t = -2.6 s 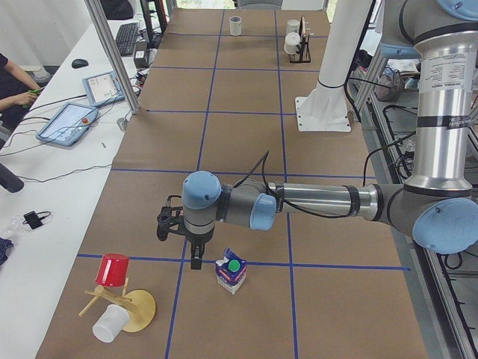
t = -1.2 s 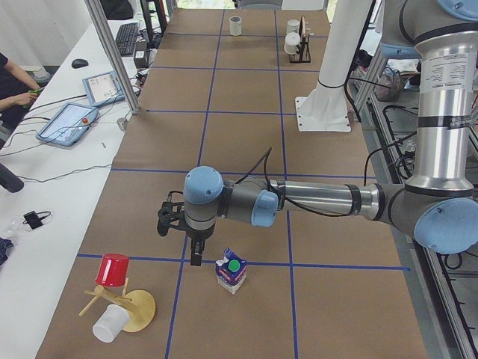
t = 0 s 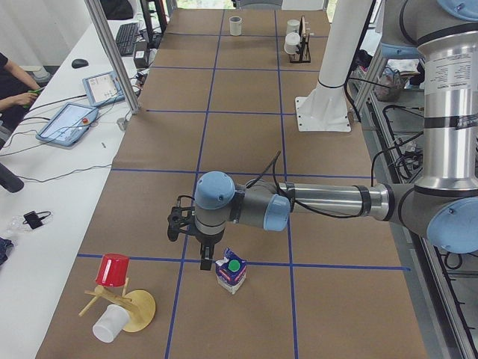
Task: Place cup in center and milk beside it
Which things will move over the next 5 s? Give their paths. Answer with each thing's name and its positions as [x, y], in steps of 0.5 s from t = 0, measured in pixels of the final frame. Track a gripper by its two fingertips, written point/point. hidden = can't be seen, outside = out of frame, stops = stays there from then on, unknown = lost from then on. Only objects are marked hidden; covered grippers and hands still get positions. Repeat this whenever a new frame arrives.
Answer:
white cup: [235, 26] [235, 26] [235, 26] [235, 26] [235, 26] [235, 26] [235, 26] [235, 26] [229, 21] [221, 23] [211, 40]
right gripper: outside outside [235, 10]/[235, 8] [235, 13]/[235, 11] [234, 16]/[234, 14] [234, 19]/[234, 17] [235, 21]/[235, 19] [235, 21]/[235, 19] [229, 15]/[229, 14] [221, 17]/[221, 15] [211, 34]/[211, 32]

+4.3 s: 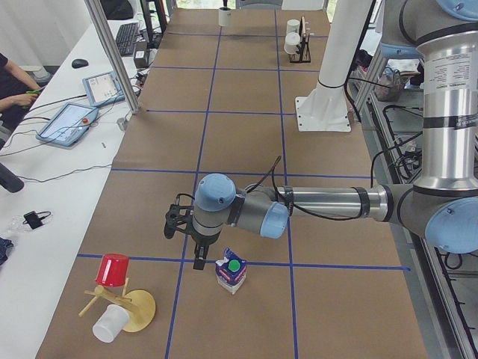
white cup: [225, 17] [214, 35] [203, 52] [197, 69] [203, 87] [206, 94] [207, 97] stops
left gripper: [199, 269]/[199, 264] [199, 270]/[200, 265] [199, 270]/[201, 265] [200, 273]/[201, 267] [201, 279]/[202, 273] [200, 282]/[201, 277] [200, 281]/[200, 276] [199, 278]/[200, 273] [201, 272]/[203, 267] [209, 271]/[212, 266] [212, 275]/[216, 270]
right gripper: [225, 11]/[225, 10] [214, 28]/[214, 27] [204, 45]/[204, 43] [198, 63]/[198, 60] [203, 80]/[203, 77] [206, 86]/[206, 84] [205, 89]/[205, 86] [202, 88]/[202, 85] [198, 73]/[198, 70] [197, 51]/[198, 48] [203, 38]/[204, 35]

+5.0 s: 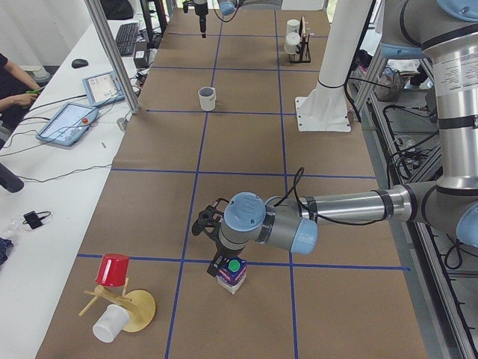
blue and white milk carton: [231, 272] [231, 272] [231, 272] [231, 272] [231, 272] [228, 268] [207, 236] [187, 205] [182, 155] [188, 124] [195, 110]
left gripper: [212, 275]/[217, 270] [213, 277]/[218, 271] [214, 278]/[219, 273] [215, 278]/[221, 273] [217, 278]/[222, 272] [215, 273]/[221, 268] [195, 235]/[200, 231] [174, 198]/[180, 193] [171, 147]/[176, 143] [179, 114]/[182, 110] [190, 98]/[191, 95]
right gripper: [203, 38]/[204, 35] [206, 37]/[206, 34] [208, 36]/[208, 33] [208, 36]/[208, 33] [208, 36]/[208, 33] [208, 37]/[208, 34] [208, 36]/[208, 34] [208, 36]/[208, 34] [212, 35]/[212, 33] stops

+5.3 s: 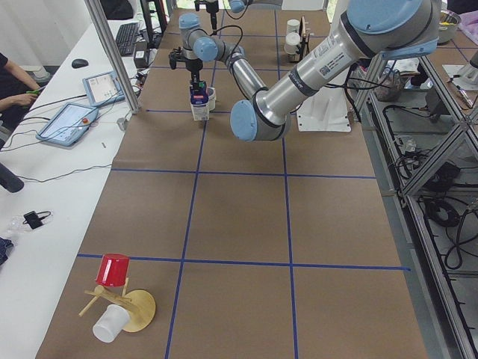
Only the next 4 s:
left gripper: [196, 89]/[196, 86] [199, 89]/[200, 86] [202, 93]/[202, 89] [197, 127]/[198, 123] [193, 160]/[194, 157] [189, 195]/[191, 192] [188, 240]/[189, 235] [191, 268]/[193, 263] [196, 273]/[197, 268]
right gripper: [214, 34]/[214, 32] [214, 34]/[214, 32] [214, 34]/[214, 32] [215, 29]/[215, 26] [216, 23]/[216, 21] [218, 18]/[218, 16] [226, 13]/[226, 11] [231, 11]/[231, 9] [233, 9]/[233, 7]

